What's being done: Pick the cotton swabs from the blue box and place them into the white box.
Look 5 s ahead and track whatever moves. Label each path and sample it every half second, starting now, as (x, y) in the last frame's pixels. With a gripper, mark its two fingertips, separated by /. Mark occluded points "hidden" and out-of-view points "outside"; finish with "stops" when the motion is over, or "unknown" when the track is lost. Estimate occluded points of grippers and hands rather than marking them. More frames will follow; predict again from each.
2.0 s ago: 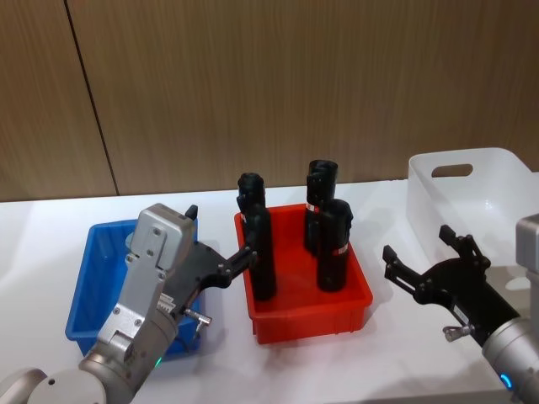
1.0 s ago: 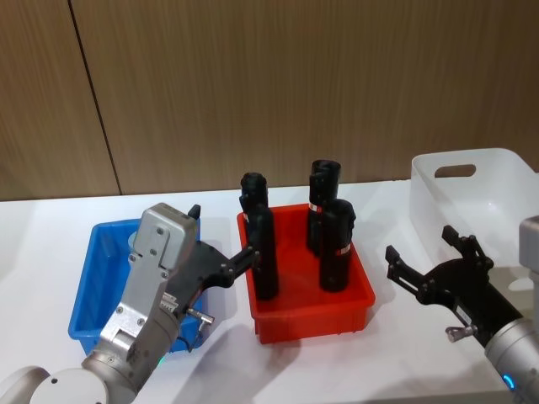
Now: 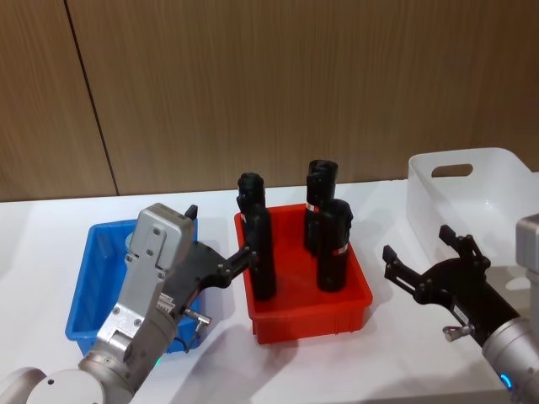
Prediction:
cotton swab jar with blue lid: hidden hidden (147, 296) (147, 296) (147, 296) (147, 296) (146, 295) (148, 258) (181, 242) (223, 232) (260, 226)
left gripper: (194, 207)/(253, 245) (176, 214)/(237, 243) (142, 235)/(199, 252) (123, 252)/(177, 262) (122, 265)/(173, 272) (126, 272)/(173, 280) (129, 275)/(165, 282) (131, 240)/(168, 250) (165, 218)/(202, 233) (208, 204)/(243, 223) (248, 196)/(279, 219)

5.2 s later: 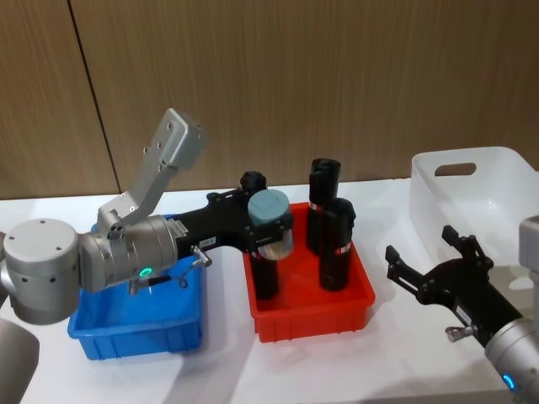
cotton swab jar with blue lid: (272, 224) (280, 222) (282, 221) (283, 221) (286, 221) (286, 221) (285, 221) (284, 221) (285, 223) (292, 234) (296, 234)
left gripper: (261, 194)/(291, 218) (269, 190)/(297, 216) (272, 189)/(302, 216) (273, 189)/(302, 216) (275, 189)/(305, 216) (275, 189)/(306, 216) (274, 189)/(305, 216) (273, 189)/(303, 216) (272, 188)/(303, 217) (273, 185)/(308, 221) (273, 185)/(308, 221)
right gripper: (390, 248)/(447, 228) (381, 250)/(436, 227) (360, 258)/(409, 227) (331, 265)/(371, 228) (308, 268)/(341, 229) (296, 261)/(327, 221) (287, 255)/(317, 218) (278, 248)/(307, 214) (271, 243)/(299, 213) (272, 243)/(302, 215) (277, 243)/(307, 215)

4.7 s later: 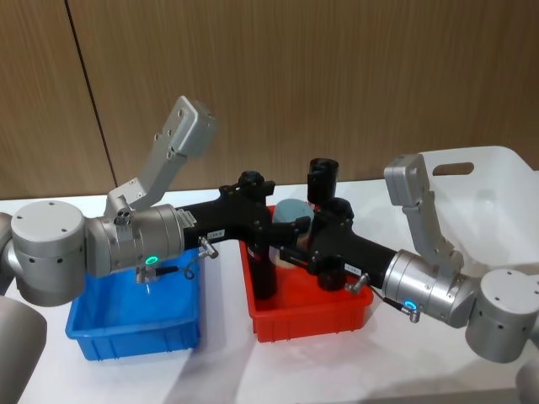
cotton swab jar with blue lid: (292, 233) (299, 235) (335, 224) (387, 204) (439, 185) (479, 176) (469, 208) (461, 234) (463, 236) stops
left gripper: (273, 185)/(308, 221) (273, 185)/(308, 221) (273, 185)/(308, 222) (273, 185)/(308, 222) (273, 185)/(308, 222) (273, 185)/(308, 222) (273, 185)/(308, 222) (273, 185)/(308, 222) (271, 186)/(308, 223) (258, 185)/(300, 227) (245, 193)/(289, 230)
right gripper: (272, 243)/(302, 215) (280, 243)/(310, 215) (317, 227)/(344, 205) (368, 205)/(398, 188) (420, 183)/(452, 170) (461, 166)/(497, 158) (465, 172)/(508, 164) (468, 176)/(517, 169) (468, 176)/(517, 169) (462, 183)/(511, 175) (451, 194)/(501, 183)

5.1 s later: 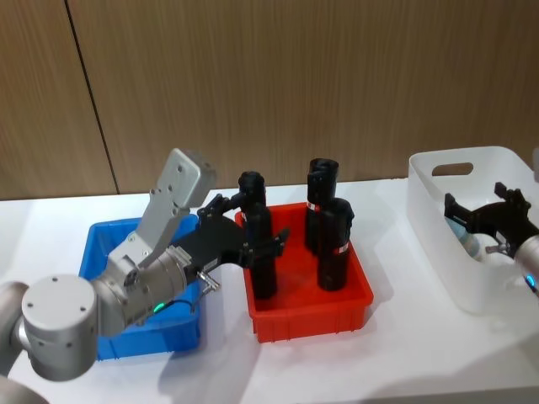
left gripper: (243, 195)/(287, 231) (223, 200)/(274, 237) (204, 205)/(261, 243) (196, 207)/(255, 245) stops
right gripper: (448, 196)/(499, 185) (432, 209)/(484, 196) (416, 224)/(468, 208) (400, 238)/(455, 219) (387, 248)/(445, 228) (387, 248)/(445, 228) (385, 247)/(442, 226) (376, 239)/(429, 218) (361, 228)/(407, 205) (346, 221)/(386, 194) (337, 224)/(374, 195)

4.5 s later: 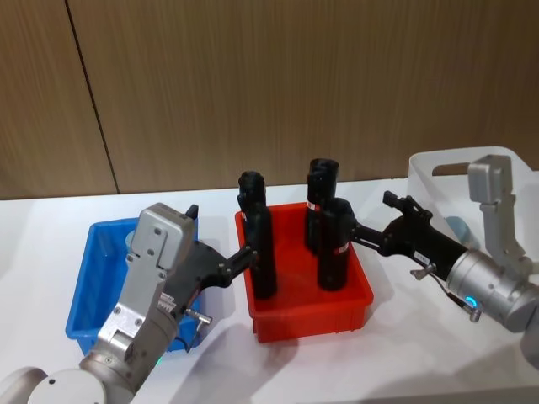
black roll of garbage bags: (334, 245) (334, 245) (334, 245) (334, 245) (334, 245) (335, 244) (335, 242) (337, 225) (356, 188) (402, 149) (461, 132)
right gripper: (346, 221)/(386, 194) (337, 224)/(374, 195) (328, 226)/(363, 195) (322, 227)/(357, 194) (320, 226)/(354, 194) (321, 224)/(350, 196) (323, 220)/(346, 200) (326, 203)/(348, 185) (353, 166)/(374, 149) (403, 129)/(425, 114) (461, 113)/(486, 99)

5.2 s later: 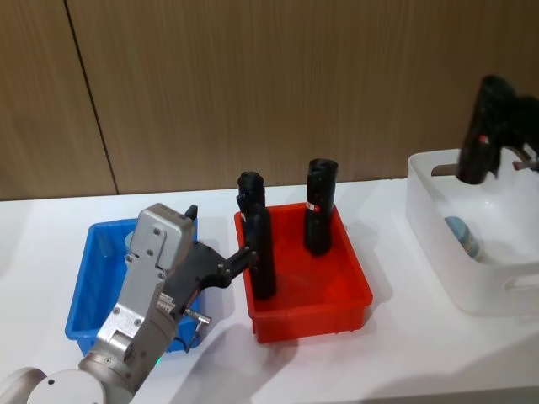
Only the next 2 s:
cotton swab jar with blue lid: (464, 239) (464, 240) (465, 241) (469, 246) (473, 253)
black roll of garbage bags: (485, 130) (505, 181) (525, 233) (524, 246) (518, 249)
right gripper: (484, 110)/(510, 97) (503, 123)/(523, 111) (523, 135)/(536, 125) (527, 139)/(537, 129) (528, 141)/(537, 131)

